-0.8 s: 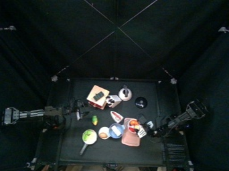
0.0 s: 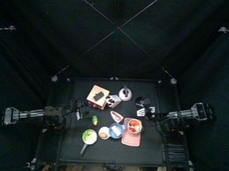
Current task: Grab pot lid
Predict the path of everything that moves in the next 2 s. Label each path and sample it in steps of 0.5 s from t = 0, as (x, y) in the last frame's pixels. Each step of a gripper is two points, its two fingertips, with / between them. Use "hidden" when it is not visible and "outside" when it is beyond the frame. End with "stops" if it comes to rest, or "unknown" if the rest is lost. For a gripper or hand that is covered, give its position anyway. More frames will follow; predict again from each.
robot's right gripper: (136, 107)/(143, 105) (137, 103)/(144, 102) stops

